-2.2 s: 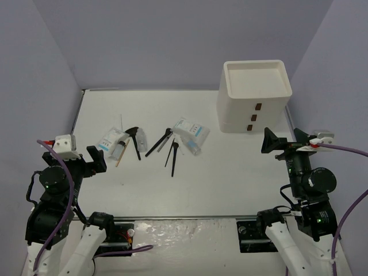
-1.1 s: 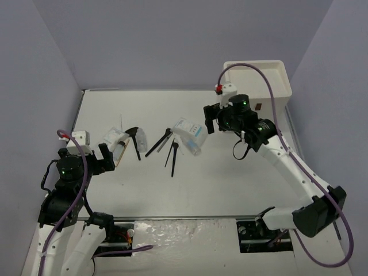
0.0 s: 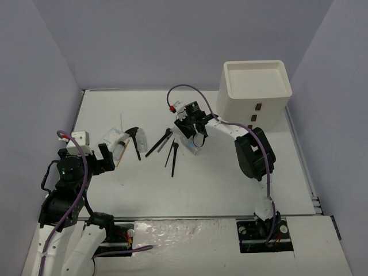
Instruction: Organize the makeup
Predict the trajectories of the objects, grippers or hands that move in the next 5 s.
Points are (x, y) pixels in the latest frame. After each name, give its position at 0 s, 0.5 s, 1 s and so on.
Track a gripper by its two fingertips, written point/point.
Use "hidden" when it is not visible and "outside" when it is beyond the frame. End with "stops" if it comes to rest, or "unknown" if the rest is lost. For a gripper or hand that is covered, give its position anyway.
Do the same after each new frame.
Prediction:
white and blue cotton pad packet: (190, 131) (189, 124) (211, 72) hidden hidden hidden (270, 79) stops
white and blue cotton pad packet: (113, 141) (113, 141) (113, 141) (113, 141) (113, 141) (113, 141) (113, 141) (113, 141) (112, 141) (117, 136) (136, 123)
robot's left gripper: (86, 155)/(111, 152) (86, 155)/(111, 152) (86, 155)/(111, 152) (86, 155)/(111, 152) (86, 155)/(111, 152) (91, 153)/(115, 150) (99, 137)/(120, 135) (99, 137)/(114, 132) (106, 139)/(114, 136) (110, 137)/(112, 136) (138, 119)/(140, 118)
robot's right gripper: (184, 133)/(190, 128) (186, 128)/(187, 127) (203, 75)/(205, 74) (265, 67)/(267, 67) (267, 74)/(270, 74) (257, 69)/(281, 68) (240, 110)/(262, 112) (221, 132)/(240, 131) (220, 137)/(238, 134) (217, 138)/(234, 135) (175, 143)/(190, 135)

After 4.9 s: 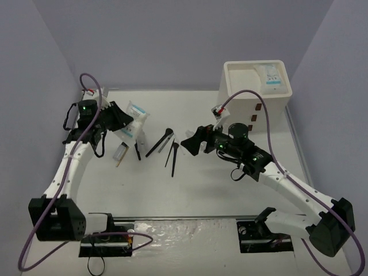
white and blue cotton pad packet: (132, 123) (157, 124) (159, 121) (165, 117) (198, 94) (249, 72) (247, 74) (246, 79) stops
robot's left gripper: (131, 119)/(132, 118) (153, 121)/(155, 120) (155, 119)/(157, 118) (151, 124)/(159, 120) (118, 119)/(139, 115) (108, 138)/(131, 138) (106, 140)/(129, 139) stops
robot's right gripper: (181, 142)/(197, 135) (158, 140)/(173, 132) (157, 138)/(166, 133) (164, 134)/(166, 133) (204, 100)/(207, 99) (255, 81)/(258, 81) (247, 86)/(250, 85) (244, 86)/(257, 82) (247, 79)/(266, 76) (260, 71)/(269, 71) (256, 74)/(265, 74)

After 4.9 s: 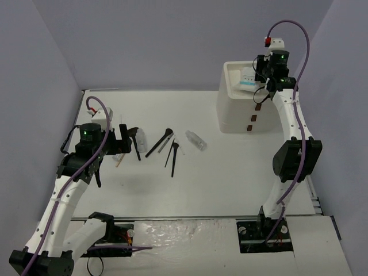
white drawer with brown tab: (256, 99) (256, 99) (256, 99) (256, 99) (256, 99) (257, 100) (258, 106) (259, 109) (260, 112) stops
robot's right gripper: (258, 73)/(266, 73) (249, 71)/(260, 69) (255, 92)/(281, 91) (252, 110)/(271, 109) (252, 109)/(265, 109) (257, 107)/(260, 107) (258, 111)/(260, 111) (261, 122)/(263, 122) (246, 116)/(263, 117) (193, 129)/(208, 123) (175, 136)/(184, 132)

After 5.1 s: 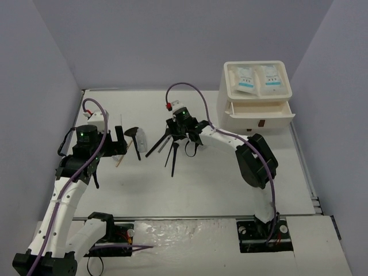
thin white makeup stick: (179, 145) (179, 145) (179, 144) (208, 129) (249, 107) (261, 103) hidden hidden hidden hidden hidden
robot's left gripper: (103, 144)/(125, 142) (104, 144)/(126, 142) (103, 144)/(125, 142) (103, 144)/(125, 142) (103, 144)/(125, 142) (103, 144)/(125, 142) (104, 144)/(126, 142) (127, 143)/(146, 146) (155, 145)/(165, 147) (160, 151)/(166, 153) (161, 150)/(165, 151)
robot's right gripper: (173, 135)/(181, 131) (173, 137)/(178, 135) (176, 135)/(178, 134) (187, 98)/(188, 97) (255, 93)/(257, 94) (281, 96)/(281, 98) (268, 93)/(271, 103) (263, 91)/(280, 105) (253, 114)/(272, 123) (243, 120)/(263, 125) (239, 122)/(259, 126)

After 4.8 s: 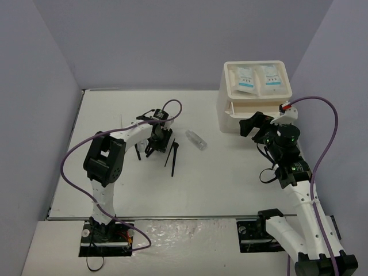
grey makeup pencil: hidden (166, 141) (183, 132) (203, 122) (205, 123) (211, 123) (255, 106) (264, 108) (257, 108) hidden hidden
robot's left gripper: (160, 150)/(165, 152) (163, 149)/(164, 150) (175, 139)/(176, 139) (199, 137)/(201, 138) (202, 138)/(203, 139) (195, 135)/(205, 139) (137, 127)/(159, 126) (103, 137)/(126, 132) (102, 132)/(123, 125) (112, 125)/(123, 122) (119, 128)/(125, 127)
robot's right gripper: (241, 121)/(260, 126) (237, 123)/(256, 126) (222, 124)/(239, 126) (204, 122)/(215, 123) (205, 120)/(207, 120) (210, 119)/(212, 119) (265, 98)/(267, 100) (269, 100)/(271, 105) (266, 88)/(278, 104) (255, 101)/(271, 112) (248, 108)/(264, 118)

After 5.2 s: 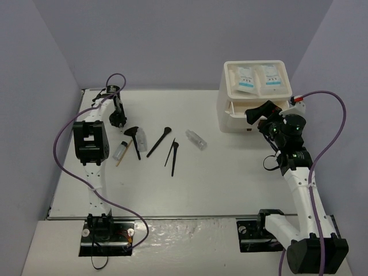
slim white makeup brush: (121, 123) (125, 124) (170, 117) (182, 128) (189, 124) (243, 103) (258, 107) (258, 108) hidden hidden hidden
robot's left gripper: (122, 127)/(124, 127) (126, 128)/(127, 128) (168, 123)/(169, 123) (179, 134)/(180, 134) (178, 132)/(181, 133) (136, 134)/(157, 136) (112, 145)/(134, 145) (111, 148)/(133, 147) (114, 158)/(127, 157) (113, 164)/(125, 163) (114, 164)/(125, 163)
robot's right gripper: (247, 111)/(263, 120) (227, 115)/(243, 119) (183, 126)/(197, 122) (174, 122)/(184, 119) (179, 119)/(181, 119) (247, 95)/(248, 96) (264, 101)/(266, 105) (266, 87)/(279, 103) (266, 97)/(282, 111) (250, 108)/(267, 119) (247, 110)/(264, 120)

